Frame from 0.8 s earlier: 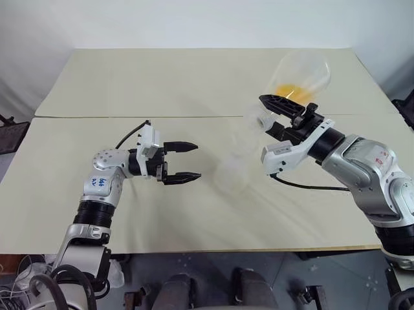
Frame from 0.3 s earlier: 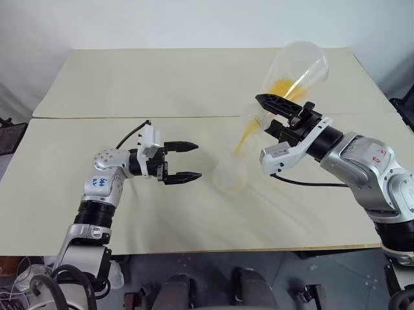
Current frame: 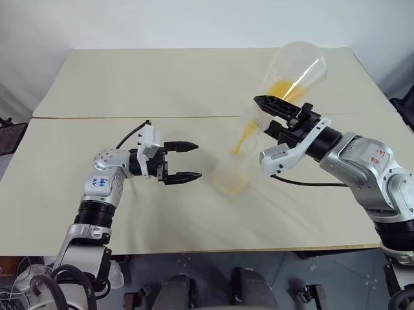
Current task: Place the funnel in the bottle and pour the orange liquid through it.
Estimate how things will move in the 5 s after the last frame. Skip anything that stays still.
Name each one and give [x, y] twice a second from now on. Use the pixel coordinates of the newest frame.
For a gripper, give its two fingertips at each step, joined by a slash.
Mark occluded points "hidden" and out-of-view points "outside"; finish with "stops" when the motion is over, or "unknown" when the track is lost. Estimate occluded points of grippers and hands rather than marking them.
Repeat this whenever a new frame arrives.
clear conical flask: [289, 80] [285, 81] [284, 81] [285, 77] [286, 73] [284, 71] [282, 70] [280, 73] [301, 86] [327, 119] [340, 138]
right gripper: [254, 98]/[254, 119] [250, 102]/[251, 122] [249, 104]/[250, 123] [250, 102]/[252, 121] [249, 99]/[252, 119] [247, 100]/[250, 118] [246, 101]/[250, 117] [246, 100]/[249, 118] [279, 80]/[302, 75] [322, 96]/[358, 87] [339, 114]/[376, 115]

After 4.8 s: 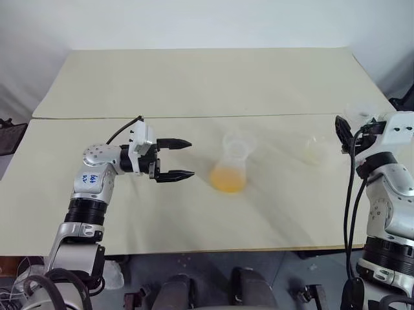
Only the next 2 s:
clear conical flask: [337, 137] [344, 139] [350, 140] stops
left gripper: [192, 145]/[195, 173] [194, 144]/[197, 172] [195, 143]/[199, 171] [192, 140]/[197, 166] [178, 147]/[183, 173]
right gripper: [337, 116]/[372, 117] [342, 112]/[382, 112] [349, 105]/[392, 103] [347, 92]/[387, 79] [319, 160]/[343, 135]

